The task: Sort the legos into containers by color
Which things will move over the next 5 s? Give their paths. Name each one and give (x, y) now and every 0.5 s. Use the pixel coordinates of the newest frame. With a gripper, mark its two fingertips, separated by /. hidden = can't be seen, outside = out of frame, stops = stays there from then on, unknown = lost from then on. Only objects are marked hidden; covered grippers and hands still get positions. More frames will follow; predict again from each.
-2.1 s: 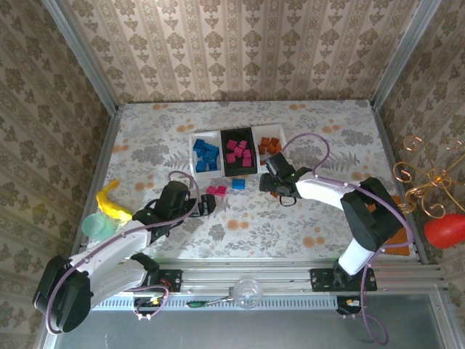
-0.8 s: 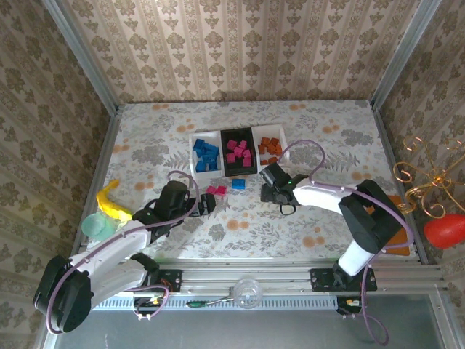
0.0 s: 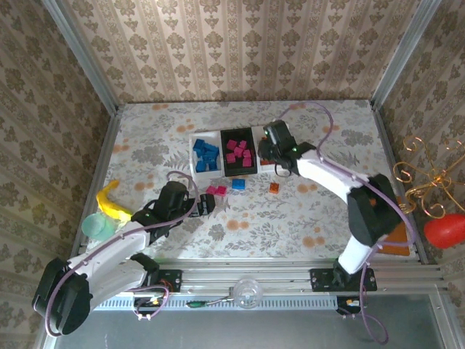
orange lego brick: (274, 188) (274, 188) (274, 188) hidden hidden hidden (264, 156) (264, 156) (264, 156) (264, 156) hidden
robot's left gripper: (188, 201)/(211, 198) (187, 200)/(210, 198) (187, 201)/(210, 199) (186, 201)/(209, 198) (183, 200)/(206, 198) (188, 194)/(210, 192) (182, 193)/(205, 191) (178, 199)/(201, 197) stops
robot's right gripper: (264, 148)/(273, 149) (258, 147)/(277, 148) (265, 182)/(283, 184) (270, 189)/(278, 189) (266, 153)/(274, 154) (253, 156)/(273, 158) (232, 185)/(256, 185) (231, 181)/(249, 181) (243, 187)/(254, 186) (217, 160)/(228, 158) (191, 143)/(208, 141)

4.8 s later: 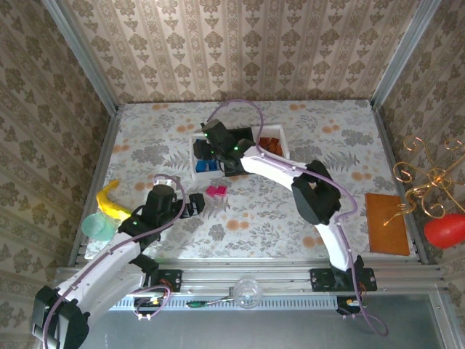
pink lego brick: (211, 190) (211, 190) (207, 191) (201, 192) hidden hidden hidden hidden hidden hidden hidden
pink lego brick: (221, 190) (221, 190) (221, 190) (221, 190) hidden hidden hidden (239, 160) hidden hidden (240, 158)
robot's left gripper: (176, 200)/(200, 197) (181, 202)/(204, 200) (197, 194)/(211, 193) (186, 201)/(196, 199) (179, 193)/(199, 190) (173, 197)/(197, 193) (177, 200)/(201, 196) (179, 199)/(200, 195) (183, 200)/(200, 197) (186, 198)/(196, 197) (215, 173)/(225, 174)
robot's right gripper: (199, 147)/(209, 146) (198, 150)/(218, 147) (227, 169)/(248, 166) (229, 174)/(250, 171) (216, 187)/(235, 186) (223, 191)/(232, 189) (235, 163)/(243, 162) (225, 144)/(246, 143) (234, 156)/(255, 154) (238, 159)/(260, 157) (255, 164)/(277, 165)

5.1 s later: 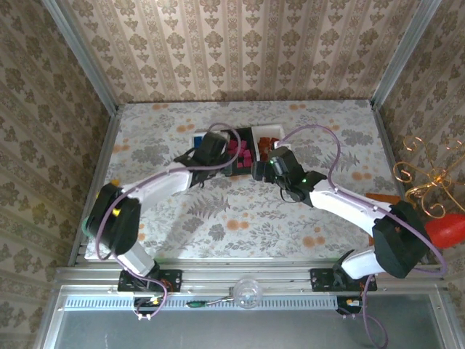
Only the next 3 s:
robot's left gripper: (223, 161)/(232, 162) (226, 141)/(248, 143) (182, 153)/(209, 154) (132, 162)/(159, 158) (136, 163)/(162, 163) stops
robot's right gripper: (258, 166)/(280, 166) (265, 169)/(290, 170) (278, 164)/(304, 167) (291, 162)/(318, 170) (304, 167)/(331, 172) (324, 158)/(352, 163) (315, 161)/(340, 163)

